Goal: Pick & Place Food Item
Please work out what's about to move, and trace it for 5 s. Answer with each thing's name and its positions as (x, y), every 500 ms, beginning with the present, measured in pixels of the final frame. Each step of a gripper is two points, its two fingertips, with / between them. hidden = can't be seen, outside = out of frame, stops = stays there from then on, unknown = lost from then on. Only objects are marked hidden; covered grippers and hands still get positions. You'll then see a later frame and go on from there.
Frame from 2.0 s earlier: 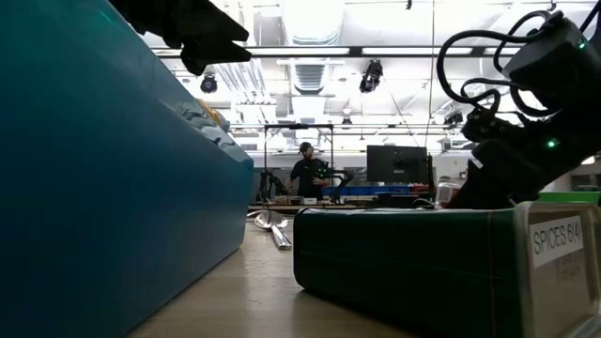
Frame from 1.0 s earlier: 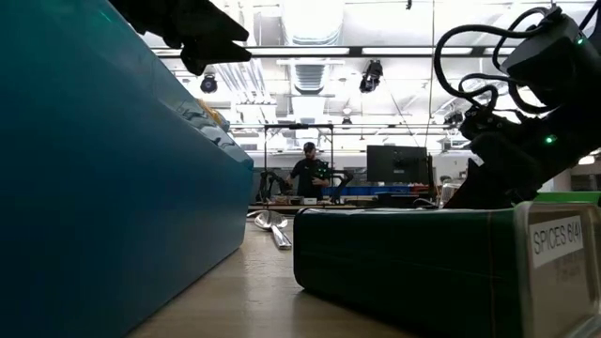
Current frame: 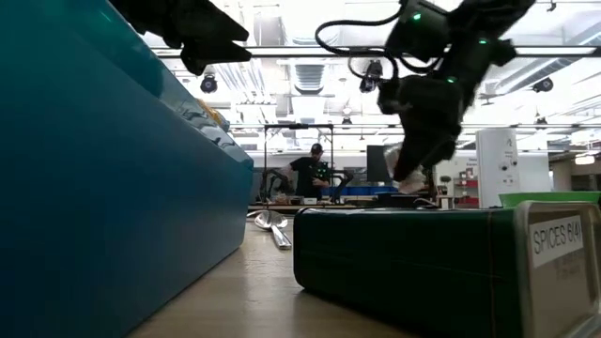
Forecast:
small clear spice jar: (406, 170) (375, 186) (346, 201) (330, 205) (323, 208) (321, 213) (320, 214) (315, 214) (308, 214) (302, 214) (309, 214)
robot's left gripper: (249, 51)/(246, 32) (249, 53)/(245, 34) (248, 55)/(244, 37) (245, 60)/(241, 42) (245, 61)/(241, 44) (245, 61)/(241, 44) (245, 61)/(241, 44) (245, 61)/(241, 44) (244, 62)/(240, 45) (241, 68)/(237, 51) (240, 70)/(235, 54)
robot's right gripper: (395, 180)/(400, 186) (370, 204)/(373, 210) (347, 220)/(351, 225) (333, 223)/(338, 228) (325, 223)/(331, 228) (324, 223)/(330, 228) (320, 223)/(328, 228) (323, 203)/(330, 206) (321, 172)/(330, 176) (321, 151)/(338, 157) (301, 163)/(327, 167)

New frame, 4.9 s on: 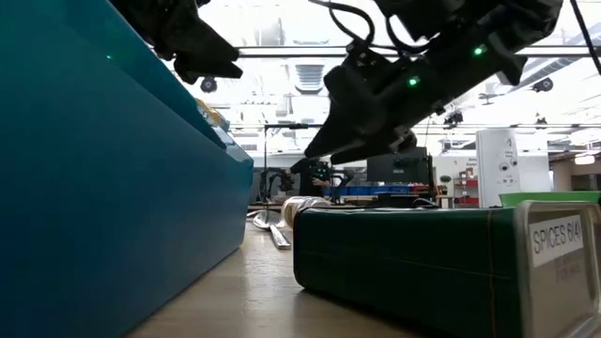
small clear spice jar: (306, 214) (321, 214) (332, 214) (332, 214) (330, 214) (332, 211) (338, 197) (354, 183) (363, 187) (360, 197) (355, 203)
robot's left gripper: (240, 69)/(236, 53) (238, 73)/(233, 58) (235, 79)/(229, 64) stops
robot's right gripper: (305, 155)/(329, 162) (312, 185)/(342, 183) (313, 209)/(345, 206) (319, 217)/(351, 217) (323, 217)/(348, 217) (325, 219)/(344, 218) (330, 192)/(346, 198) (355, 179)/(368, 191) (363, 173)/(377, 180) (364, 195)/(375, 197) (355, 200)/(366, 201)

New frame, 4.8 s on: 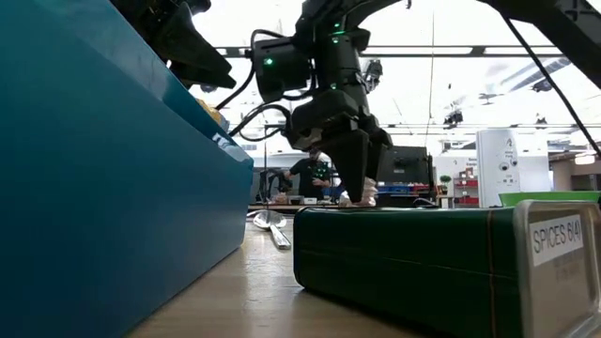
robot's right gripper: (358, 200)/(369, 201) (353, 202)/(365, 203) (346, 202)/(363, 202) (336, 170)/(352, 172) (311, 126)/(328, 133) (342, 99)/(352, 120) (391, 67)/(389, 91) (437, 34)/(427, 59) (451, 42)/(439, 68) (450, 33)/(438, 59) (450, 33)/(438, 59)

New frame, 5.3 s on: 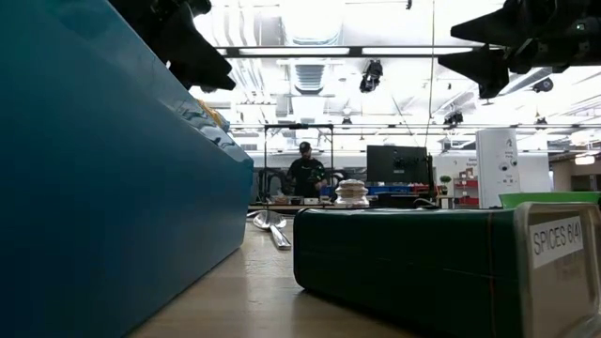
robot's left gripper: (233, 81)/(228, 66) (231, 86)/(228, 69) (276, 95)/(281, 80) (318, 104)/(332, 89) (333, 125)/(349, 112) (347, 155)/(365, 154) (349, 170)/(368, 166) (343, 188)/(362, 185) (344, 194)/(364, 190) (349, 194)/(361, 190) (352, 192)/(360, 189)

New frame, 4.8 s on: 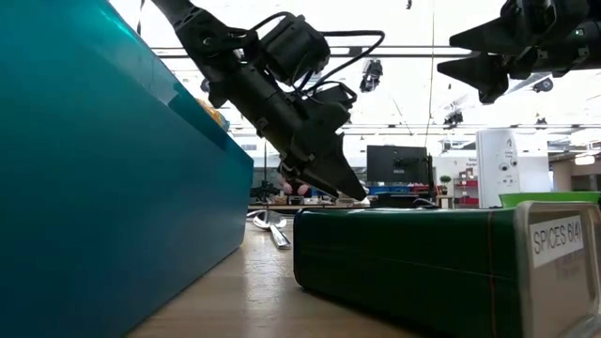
robot's left gripper: (352, 192)/(360, 190) (353, 191)/(361, 188) (351, 185)/(359, 180) (299, 118)/(308, 110) (172, 36)/(177, 15) outside outside outside outside outside outside

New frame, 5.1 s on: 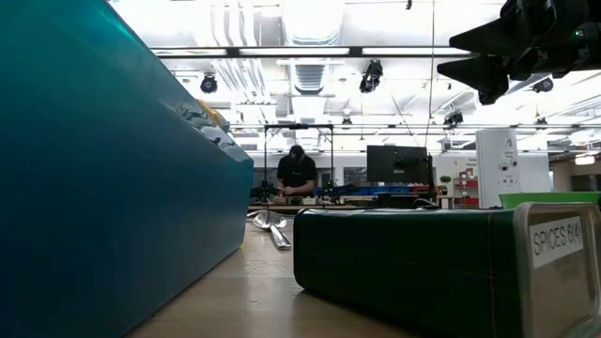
robot's left gripper: outside outside outside outside outside outside outside outside (368, 10)/outside (332, 43)/outside (341, 45)/outside

